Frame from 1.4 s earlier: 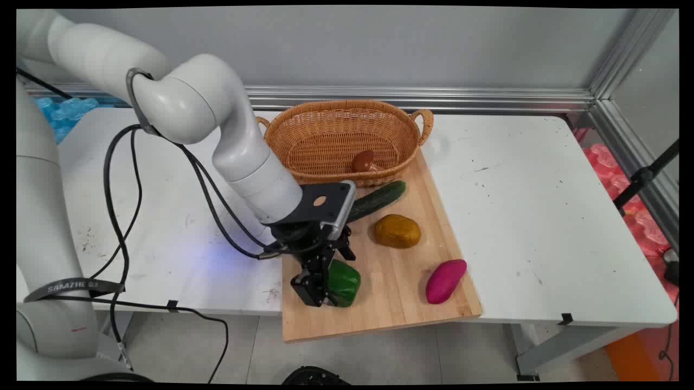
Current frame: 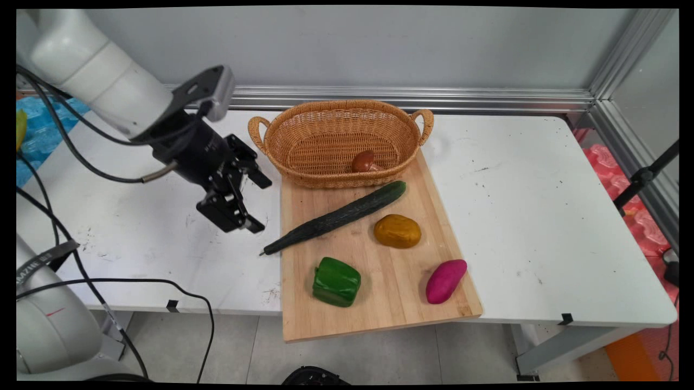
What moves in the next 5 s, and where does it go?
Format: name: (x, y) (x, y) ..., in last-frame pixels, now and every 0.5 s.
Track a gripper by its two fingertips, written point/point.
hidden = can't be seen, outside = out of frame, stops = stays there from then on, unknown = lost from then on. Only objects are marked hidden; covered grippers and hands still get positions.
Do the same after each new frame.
yellow-brown potato: (397, 231) (397, 231) (397, 231) (397, 231) (397, 231) (397, 222) (396, 210) (396, 198) (382, 161) (366, 117) (357, 96)
black robot gripper: (260, 229)/(268, 184) (293, 209)/(296, 164) (339, 207)/(342, 164) (373, 224)/(379, 182) (390, 236)/(398, 197) (394, 231)/(402, 195) (394, 220)/(401, 188) (395, 208)/(400, 181) (383, 169)/(387, 147) (369, 124)/(370, 106) (362, 102)/(361, 87)

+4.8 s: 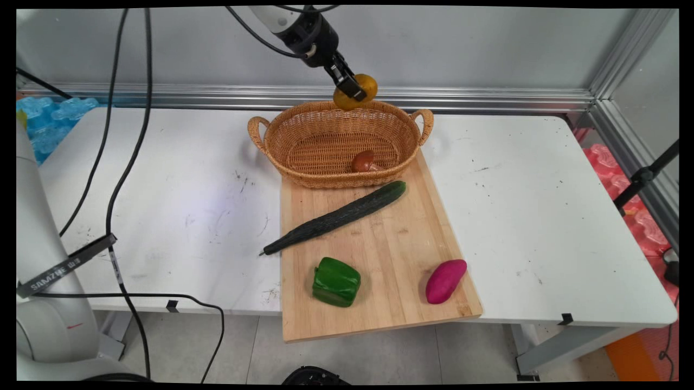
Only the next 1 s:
yellow-brown potato: (356, 91) (358, 105) (356, 120)
black robot gripper: (361, 96)/(360, 81) (363, 110)/(362, 95) (360, 126)/(359, 110)

